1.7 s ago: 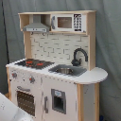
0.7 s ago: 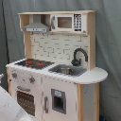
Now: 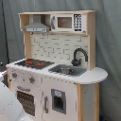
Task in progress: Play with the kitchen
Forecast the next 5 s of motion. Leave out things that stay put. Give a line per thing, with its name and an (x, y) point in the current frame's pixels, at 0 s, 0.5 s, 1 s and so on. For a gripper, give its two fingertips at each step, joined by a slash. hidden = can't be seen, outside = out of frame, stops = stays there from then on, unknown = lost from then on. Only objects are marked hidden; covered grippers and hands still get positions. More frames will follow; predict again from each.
white robot gripper: (2, 64)/(8, 71) (6, 59)/(11, 66) (10, 52)/(14, 61) (15, 44)/(18, 56) (21, 39)/(23, 52) (25, 37)/(26, 51) (28, 35)/(28, 49) (31, 34)/(29, 48) (34, 35)/(31, 48) (38, 36)/(33, 48) (43, 40)/(36, 50)

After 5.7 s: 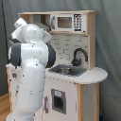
small silver metal pot: (64, 72) (64, 72) (64, 72) (64, 72) (64, 72) (64, 72) (64, 72) (65, 72) (64, 67) (61, 59) (53, 52)
white robot gripper: (49, 44)/(40, 52) (54, 50)/(44, 56) (59, 57)/(49, 61) (63, 63)/(53, 66) (65, 67)/(54, 69) (66, 69)/(56, 71) (67, 71)/(58, 72) (65, 71)/(60, 72) (63, 66)/(61, 67) (59, 58)/(57, 59) (51, 51)/(49, 52)

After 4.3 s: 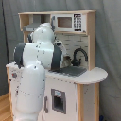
small silver metal pot: (63, 61) (55, 54) hidden hidden hidden hidden hidden hidden hidden hidden hidden
white robot gripper: (61, 60)/(59, 61) (54, 53)/(52, 54) (46, 52)/(44, 52) (38, 52)/(36, 53) (33, 54)/(31, 55) (31, 56)/(29, 57) (31, 56)/(29, 57) (31, 56)/(29, 57) (30, 56)/(28, 57) (29, 56)/(27, 57) (28, 57)/(26, 57)

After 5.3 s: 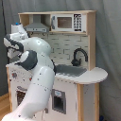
white robot gripper: (27, 56)/(25, 57) (29, 56)/(26, 57) (31, 57)/(25, 58) (32, 56)/(23, 58) (31, 53)/(22, 56) (29, 51)/(20, 54) (26, 50)/(17, 53) (22, 50)/(13, 53) (18, 51)/(9, 54) (13, 52)/(5, 55) (10, 54)/(3, 57)

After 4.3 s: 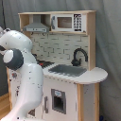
white robot gripper: (15, 51)/(5, 54) (11, 53)/(3, 57) (7, 56)/(1, 59) (4, 59)/(0, 62) (2, 61)/(0, 64) outside outside outside (3, 79)/(0, 78) (7, 80)/(0, 79) (10, 80)/(1, 78)

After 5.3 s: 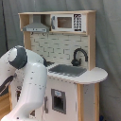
white robot gripper: (12, 79)/(3, 78) (14, 79)/(4, 77) (16, 78)/(7, 76) (18, 77)/(9, 76) (18, 76)/(10, 75) (17, 76)/(12, 75) (16, 76)/(12, 75) (16, 76)/(13, 74) (16, 77)/(13, 74) stops

